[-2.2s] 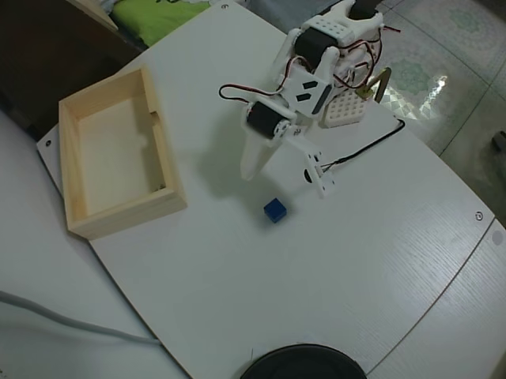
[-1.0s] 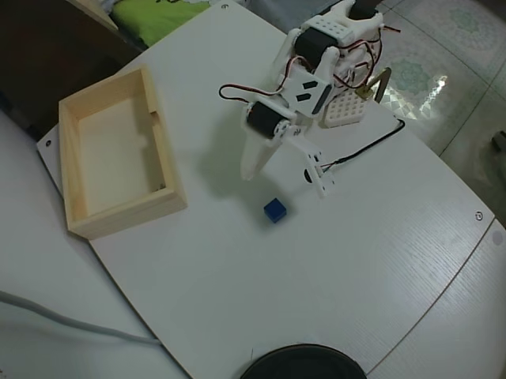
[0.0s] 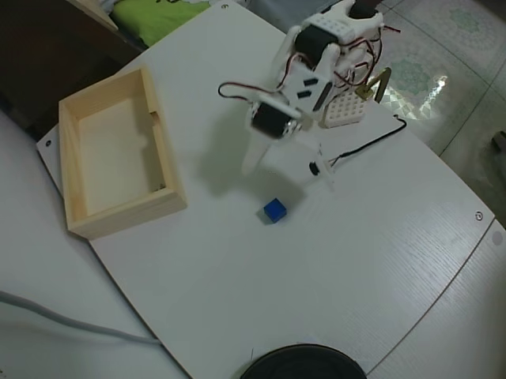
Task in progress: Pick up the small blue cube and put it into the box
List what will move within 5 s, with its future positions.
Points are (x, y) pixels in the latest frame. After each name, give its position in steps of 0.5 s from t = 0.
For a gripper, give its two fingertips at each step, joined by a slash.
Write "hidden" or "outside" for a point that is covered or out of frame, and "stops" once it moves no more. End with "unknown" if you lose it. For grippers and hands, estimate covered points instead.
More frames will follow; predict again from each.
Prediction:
white robot gripper: (245, 173)/(249, 173) (260, 171)/(264, 170) (271, 180)/(275, 178) (292, 213)/(292, 194) (298, 223)/(295, 199) (299, 226)/(295, 201) (291, 226)/(289, 201) (276, 223)/(277, 199) (277, 221)/(276, 200) stops

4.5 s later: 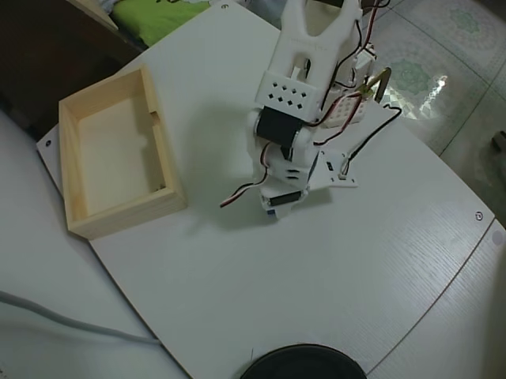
small blue cube: (276, 206) (275, 207) (260, 207) (200, 192) (126, 152) (98, 128) (104, 131) (111, 140) (104, 165) (91, 193) (91, 193)
white robot gripper: (281, 218)/(278, 201) (280, 218)/(277, 201) (264, 219)/(263, 201) (203, 205)/(207, 187) (122, 164)/(135, 151) (87, 137)/(108, 129) (91, 139)/(114, 133) (97, 142)/(122, 137) (97, 142)/(124, 138) (96, 133)/(124, 132) (112, 104)/(130, 107)

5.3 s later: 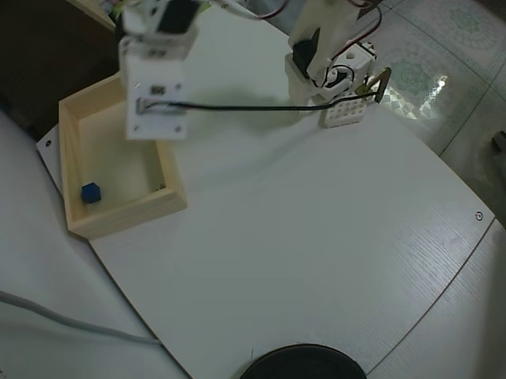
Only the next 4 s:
white robot gripper: (126, 91)/(140, 96) (194, 114)/(201, 116) (209, 143)/(215, 144) (223, 163)/(227, 164) (233, 170)/(238, 170) stops

